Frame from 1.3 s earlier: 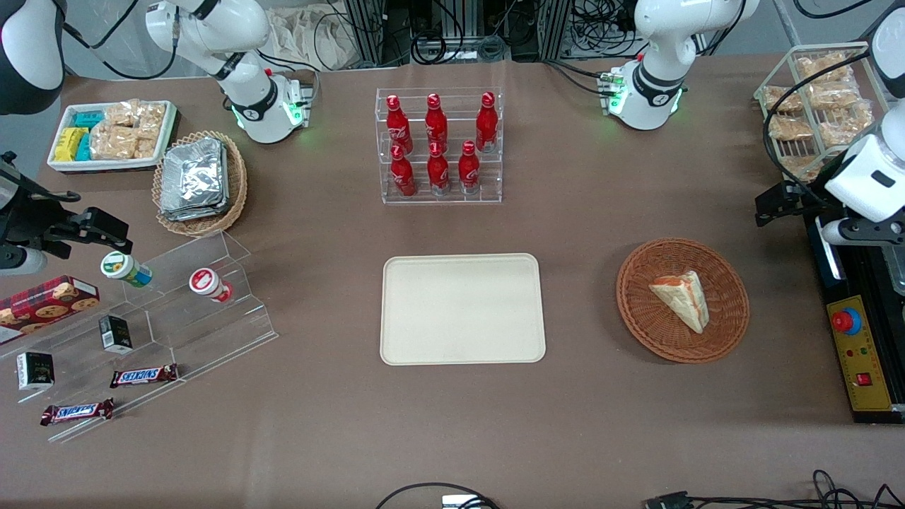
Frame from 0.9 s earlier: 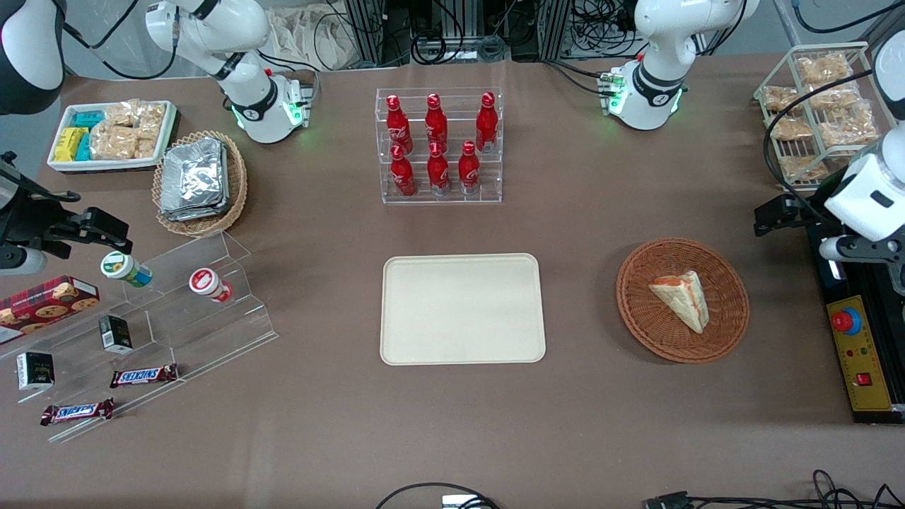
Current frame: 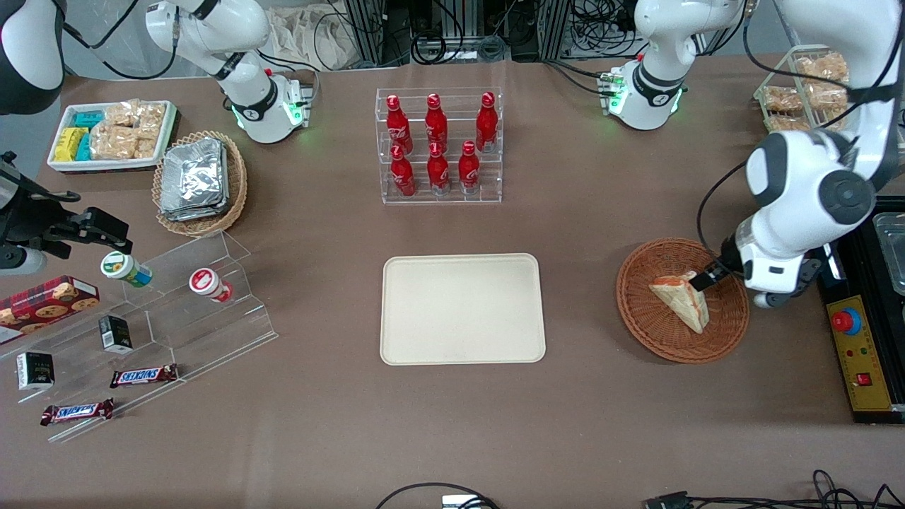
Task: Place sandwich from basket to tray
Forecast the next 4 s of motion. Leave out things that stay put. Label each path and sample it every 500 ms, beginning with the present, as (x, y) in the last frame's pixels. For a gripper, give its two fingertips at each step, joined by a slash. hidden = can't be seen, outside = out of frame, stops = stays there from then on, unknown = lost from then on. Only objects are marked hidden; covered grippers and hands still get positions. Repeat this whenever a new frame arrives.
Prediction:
triangular wrapped sandwich: (683, 298) (683, 298) (693, 296) (678, 294) (591, 297) (563, 299) (540, 301) (523, 303) (523, 303)
right gripper: (692, 277)/(699, 293) (679, 290)/(677, 309) (693, 290)/(693, 310) (678, 287)/(682, 307) (581, 286)/(586, 308) (559, 288)/(561, 310) (540, 291)/(542, 311) (556, 274)/(556, 293) (622, 229)/(624, 249)

